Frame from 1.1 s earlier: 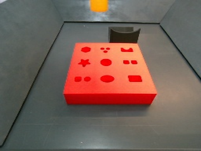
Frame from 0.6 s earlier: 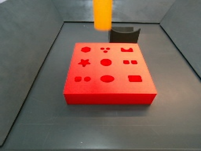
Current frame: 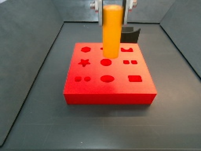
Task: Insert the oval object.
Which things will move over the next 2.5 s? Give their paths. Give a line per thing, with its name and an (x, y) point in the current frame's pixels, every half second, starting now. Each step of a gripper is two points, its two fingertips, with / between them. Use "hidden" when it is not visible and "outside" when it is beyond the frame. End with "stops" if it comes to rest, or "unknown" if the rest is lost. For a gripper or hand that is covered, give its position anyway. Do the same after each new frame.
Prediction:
orange oval peg: (112, 31) (114, 45) (115, 55) (109, 62) (106, 66) (103, 70)
robot gripper: (101, 26)/(124, 25) (104, 41)/(125, 40) (105, 53)/(125, 51) (101, 60)/(119, 58) (97, 64)/(115, 62) (95, 68)/(112, 67)

